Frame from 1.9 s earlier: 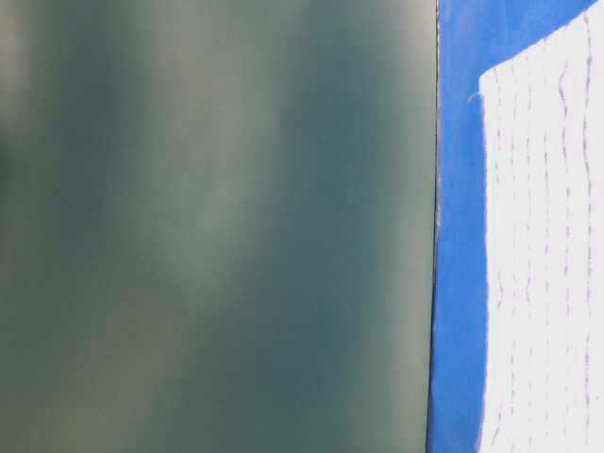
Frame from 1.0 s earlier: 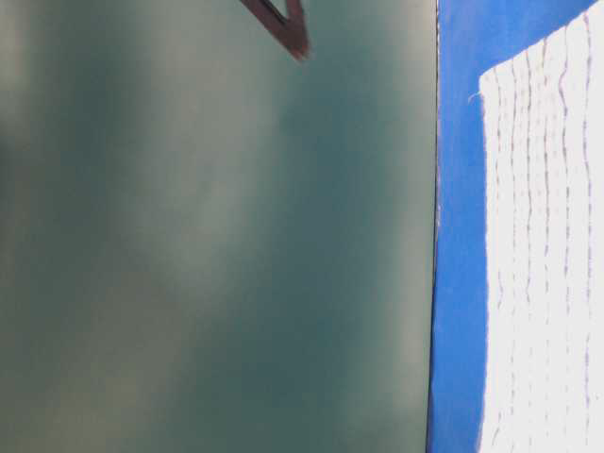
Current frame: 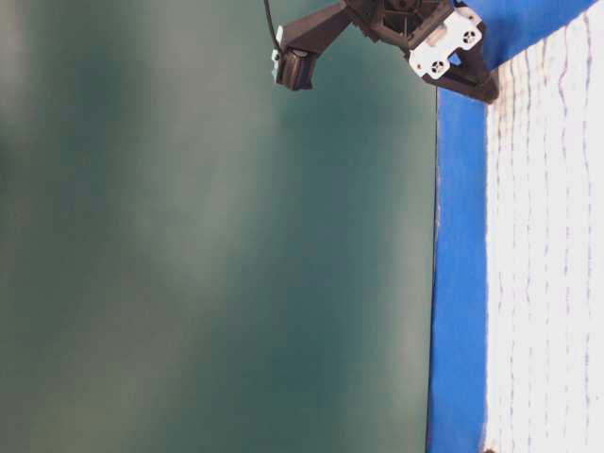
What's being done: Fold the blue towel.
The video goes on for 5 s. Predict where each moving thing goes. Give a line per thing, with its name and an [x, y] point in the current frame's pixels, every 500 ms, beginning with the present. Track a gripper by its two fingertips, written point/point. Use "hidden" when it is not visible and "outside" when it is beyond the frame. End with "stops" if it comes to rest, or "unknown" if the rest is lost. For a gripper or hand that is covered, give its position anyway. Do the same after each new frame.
white towel with blue stripes: [545, 245] [545, 245] [542, 245] [538, 245] [535, 245] [541, 245] [561, 239] [578, 232] stops
left gripper: [493, 102]/[496, 93] [487, 97]/[491, 93] [461, 106]/[465, 101] [454, 87]/[458, 82] [447, 67]/[452, 63] [473, 40]/[479, 35] [514, 11]/[521, 7] [509, 14]/[516, 10] [478, 34]/[485, 28] [447, 54]/[455, 45] [533, 61]/[525, 58]
right gripper: [488, 450]/[493, 451] outside [444, 447]/[449, 450] outside outside outside outside outside outside outside outside

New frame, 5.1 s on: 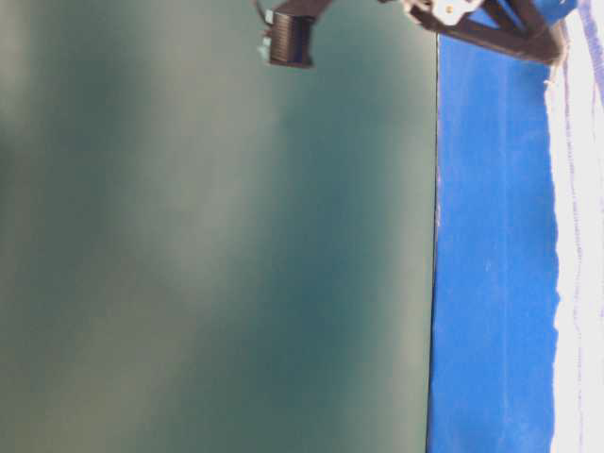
white towel with blue stripes: [579, 236] [579, 236] [579, 236] [521, 235] [474, 238] [476, 260] [473, 272] [481, 195] [498, 134] [525, 201] [528, 237]
left gripper: [558, 62]/[545, 60] [561, 62]/[562, 58] [555, 63]/[559, 59] [445, 53]/[450, 48] [352, 55]/[357, 50] [335, 110]/[339, 105] [308, 178]/[313, 173] [305, 173]/[310, 169] [318, 171]/[322, 166] [354, 230]/[359, 225] [356, 252]/[361, 247]
right gripper: outside outside outside outside outside outside [404, 310]/[417, 317] [433, 172]/[448, 181] [482, 73]/[496, 83] [557, 216]/[571, 227] [579, 272]/[594, 282]

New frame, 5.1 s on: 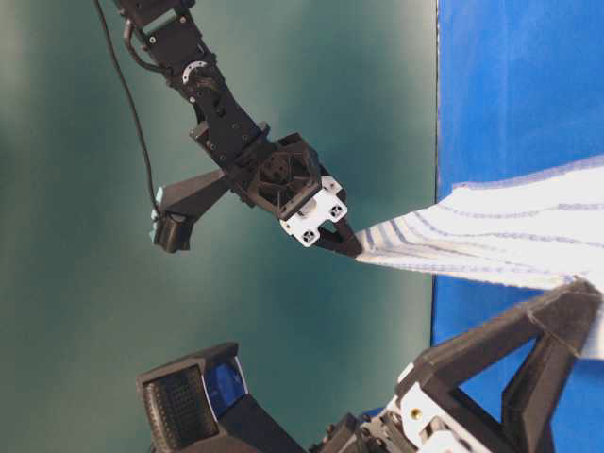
white towel with blue stripes: [528, 243] [536, 266] [536, 266] [536, 266] [536, 266] [536, 266] [536, 266] [536, 266] [536, 266] [529, 265] [518, 264]
left gripper: [357, 256]/[361, 251] [364, 247]/[360, 242] [339, 187]/[343, 182] [319, 125]/[328, 120] [316, 121]/[327, 115] [338, 171]/[346, 166] [414, 187]/[420, 182] [436, 195]/[441, 190] [457, 202]/[462, 198] [447, 203]/[452, 198] [423, 197]/[429, 193]
right gripper: [582, 281]/[597, 292] [574, 355]/[602, 379] [416, 407]/[433, 421] outside [323, 439]/[329, 442] [344, 377]/[354, 383] [411, 313]/[418, 318] [432, 303]/[438, 308] [453, 293]/[458, 297] [438, 288]/[444, 293] [412, 283]/[419, 288]

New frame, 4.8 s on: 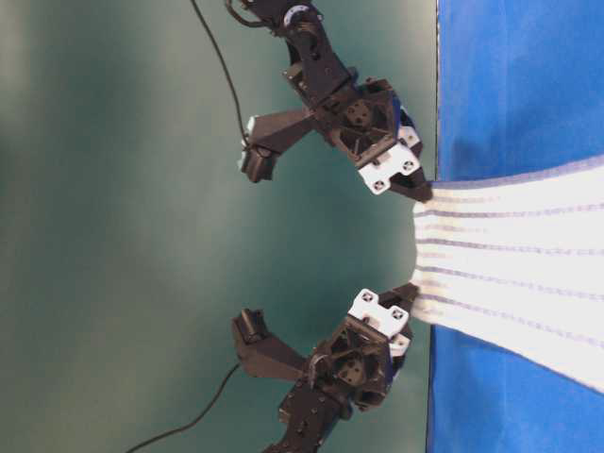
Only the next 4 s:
white towel with blue stripes: [519, 264] [518, 263] [517, 262] [538, 262] [556, 266] [560, 263] stops
left gripper: [426, 201]/[431, 196] [420, 192]/[426, 187] [420, 186]/[426, 180] [493, 176]/[499, 169] [520, 176]/[527, 169] [556, 185]/[535, 183] [497, 182]/[471, 185] [261, 94]/[270, 80] outside
right gripper: [412, 284]/[418, 289] [413, 282]/[419, 287] [416, 294]/[424, 300] [481, 316]/[491, 324] [543, 339]/[554, 349] [536, 346]/[571, 360] [451, 365]/[485, 388] outside outside

